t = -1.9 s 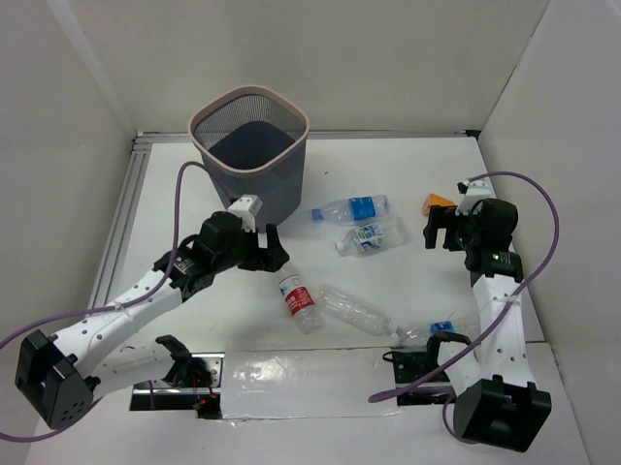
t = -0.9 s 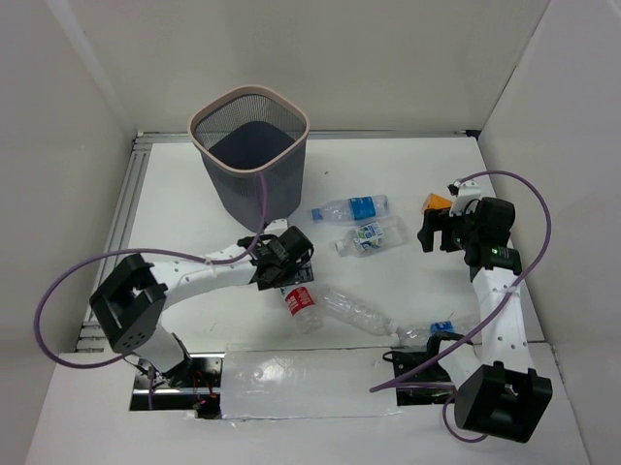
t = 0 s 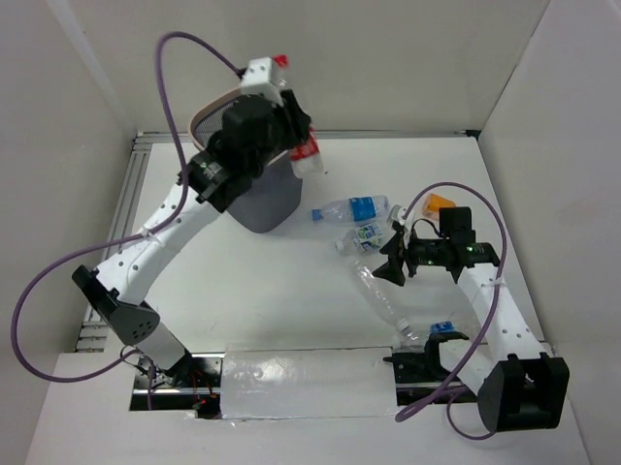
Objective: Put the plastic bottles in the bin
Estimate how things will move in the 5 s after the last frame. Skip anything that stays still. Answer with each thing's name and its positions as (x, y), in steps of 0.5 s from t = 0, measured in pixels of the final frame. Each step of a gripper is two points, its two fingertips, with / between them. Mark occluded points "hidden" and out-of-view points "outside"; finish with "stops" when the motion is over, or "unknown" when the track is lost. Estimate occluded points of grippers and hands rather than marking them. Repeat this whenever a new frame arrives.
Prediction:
red-label bottle: (297, 124) (245, 133) hidden (260, 180) stops
clear unlabelled bottle: (379, 294) (398, 293) (397, 284) (393, 287) (390, 286) (390, 282) (361, 174) (267, 110) (263, 149) (265, 157) (266, 158)
blue-label bottle with white cap: (436, 329) (436, 329) (436, 329) (436, 329) (436, 329) (435, 328) (431, 321) (429, 308) (427, 306) (432, 305) (434, 303)
robot's left gripper: (293, 121)/(311, 119) (214, 113)/(245, 101) (272, 138)/(310, 141) (309, 233)/(342, 246) (305, 249)/(337, 261) (301, 257)/(334, 268) (289, 275)/(320, 287) (293, 285)/(319, 300) (332, 277)/(351, 300) (386, 292)/(398, 322) (401, 300)/(412, 329)
robot's right gripper: (372, 272)/(380, 251) (368, 263)/(384, 248) (376, 253)/(399, 241) (379, 253)/(403, 242) (376, 259)/(399, 249) (371, 273)/(390, 264) (344, 146)/(360, 124) (242, 93)/(259, 70) (327, 99)/(347, 87) (423, 208)/(442, 201) (429, 213)/(455, 205)

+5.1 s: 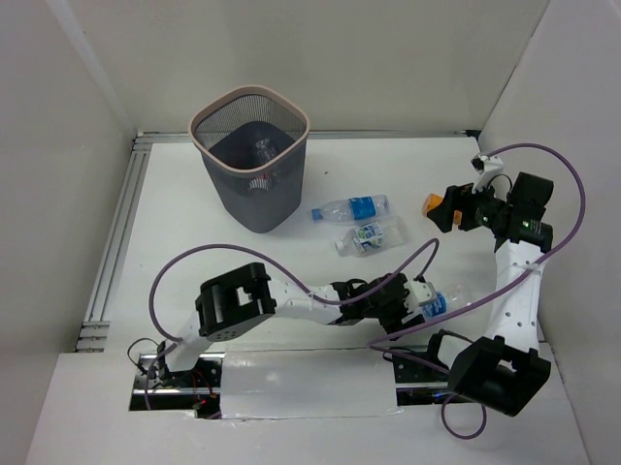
blue-label bottle with white cap: (435, 303) (419, 257) (366, 159) (271, 98) (240, 105) (258, 145) (262, 153) stops
orange bottle: (443, 208) (443, 208) (443, 208) (443, 208) (443, 208) (443, 208) (439, 209) (375, 137) (266, 94) (265, 177) (264, 180)
robot's left gripper: (400, 302)/(412, 330) (389, 295)/(400, 316) (343, 200)/(364, 217) (237, 134)/(264, 136) (220, 135)/(257, 137) (293, 170)/(321, 194) (301, 256)/(325, 276) (304, 283)/(327, 303) (308, 290)/(330, 311) (340, 256)/(360, 282) (358, 229)/(376, 254)
robot's right gripper: (429, 213)/(454, 205) (433, 215)/(451, 213) (437, 199)/(459, 200) (435, 205)/(459, 203) (435, 220)/(460, 210) (438, 224)/(457, 202) (428, 216)/(437, 201) (382, 151)/(390, 132) (250, 102)/(259, 79) (275, 109)/(295, 85) (458, 194)/(461, 193)

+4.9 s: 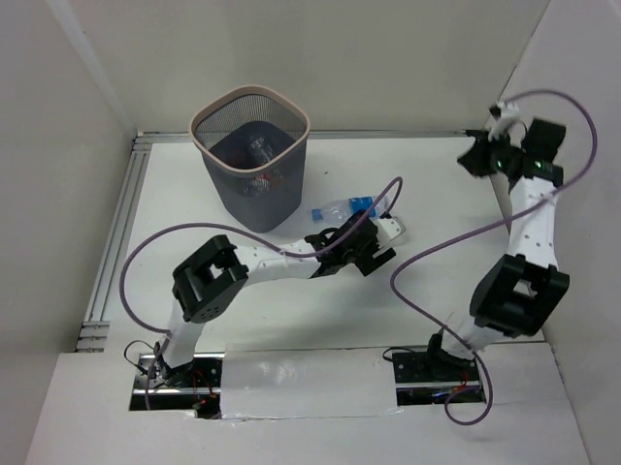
green-and-white-label bottle: (375, 237) (380, 235) (361, 227) (294, 101) (253, 153) (250, 164) stops
blue-label bottle with blue cap: (352, 209) (352, 209) (352, 209) (352, 209) (352, 209) (349, 207) (343, 205) (362, 155) (303, 128) (236, 129) (244, 139)
robot's left gripper: (358, 232)/(375, 258) (360, 226)/(373, 246) (357, 240)/(368, 261) (277, 115)/(304, 126) (231, 122)/(266, 128) (250, 194)/(279, 211) (258, 248)/(285, 261) (270, 268)/(296, 282) (278, 274)/(303, 290) (274, 271)/(299, 287) (285, 264)/(310, 279)
robot's right gripper: (457, 159)/(458, 158) (439, 223)/(457, 215) (447, 205)/(447, 205) (411, 202)/(422, 191) (367, 211)/(374, 181) (351, 218)/(350, 191) (349, 216)/(347, 200) (392, 176)/(393, 169) (266, 118)/(268, 109) (258, 125)/(274, 95) (398, 141)/(435, 133)

